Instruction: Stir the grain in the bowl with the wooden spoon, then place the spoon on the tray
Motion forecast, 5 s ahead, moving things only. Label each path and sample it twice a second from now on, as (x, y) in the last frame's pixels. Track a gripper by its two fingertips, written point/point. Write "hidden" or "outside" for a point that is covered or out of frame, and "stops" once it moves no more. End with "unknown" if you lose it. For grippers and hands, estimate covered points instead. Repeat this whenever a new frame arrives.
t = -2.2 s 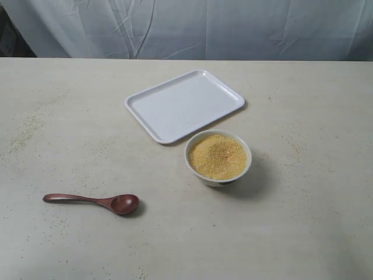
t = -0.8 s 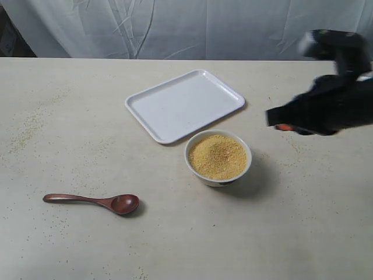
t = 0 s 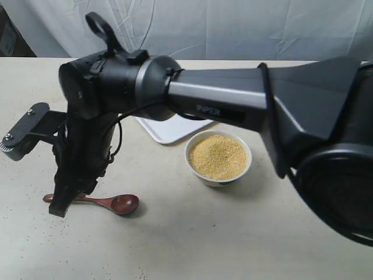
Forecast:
dark red wooden spoon: (94, 203) (94, 205) (115, 178) (172, 138) (220, 145) (223, 147) (226, 145) stops
robot's right gripper: (75, 199)/(84, 179) (76, 215)/(84, 196) (86, 198)/(88, 193) (195, 107)/(200, 106) (221, 130)/(225, 132) (215, 128)/(236, 136) (261, 110)/(261, 110) (272, 110)/(272, 110) (338, 123)/(338, 123) (274, 117)/(274, 117) (260, 103)/(268, 119)

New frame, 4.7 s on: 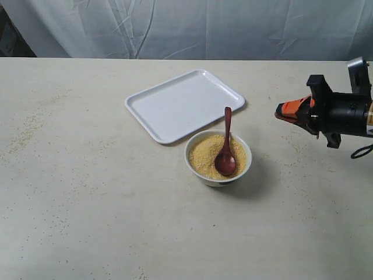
dark red wooden spoon: (226, 145) (226, 145) (226, 129) (218, 113) (207, 106) (208, 113) (210, 116) (212, 107) (196, 106) (196, 55) (190, 81)
robot's right gripper: (277, 107)/(279, 112) (242, 108)/(250, 123) (221, 111)/(223, 115) (220, 63)/(221, 65) (177, 93)/(179, 91) (171, 103)/(172, 101) (180, 105)/(182, 103) (184, 84)/(186, 82) (175, 87)/(177, 84) (177, 14)/(181, 14) (184, 44)/(187, 46)

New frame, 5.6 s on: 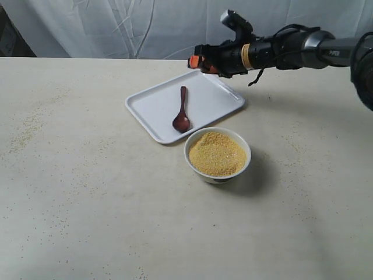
robot's right gripper: (188, 63)/(203, 68) (182, 26)/(182, 26) (307, 16)/(307, 16) (338, 150)/(338, 150) outside outside outside outside outside outside outside

